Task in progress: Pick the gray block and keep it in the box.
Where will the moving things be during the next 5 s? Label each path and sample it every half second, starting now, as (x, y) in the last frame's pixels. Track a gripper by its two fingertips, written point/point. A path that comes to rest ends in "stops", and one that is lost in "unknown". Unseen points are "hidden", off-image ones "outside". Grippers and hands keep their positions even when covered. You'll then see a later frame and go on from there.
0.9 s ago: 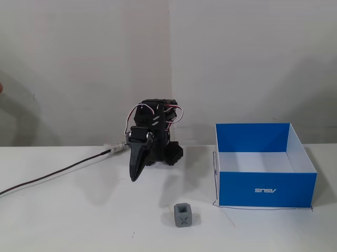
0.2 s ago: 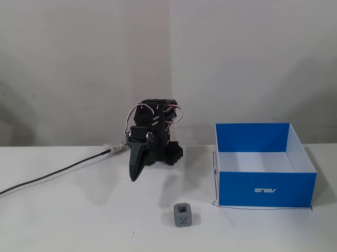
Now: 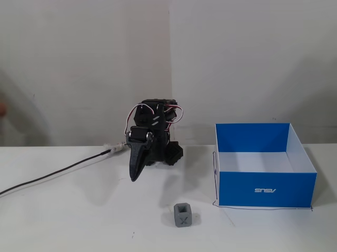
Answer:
gray block: (183, 215) (183, 215) (183, 215) (183, 215) (183, 215) (183, 215) (183, 215) (192, 198) (208, 169) (224, 141) (252, 147)
gripper: (134, 180)/(134, 179) (149, 178)/(149, 177) (150, 149)/(150, 149) (170, 167)/(170, 167) (172, 182)/(173, 183) (175, 197)/(187, 207) (176, 209)/(187, 221) (178, 213)/(183, 219) (172, 185)/(177, 189) (223, 150)/(232, 148) (257, 140)/(266, 136)

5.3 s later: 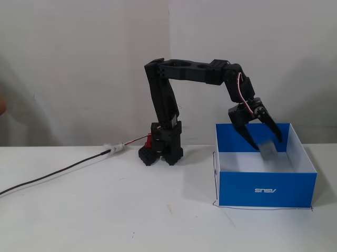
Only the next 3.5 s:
gray block: (268, 150) (288, 175) stops
gripper: (260, 150)/(274, 145) (245, 139)/(245, 139) (192, 149)/(193, 149) (165, 182)/(165, 182) (160, 189)/(160, 189) (161, 179)/(161, 179) stops

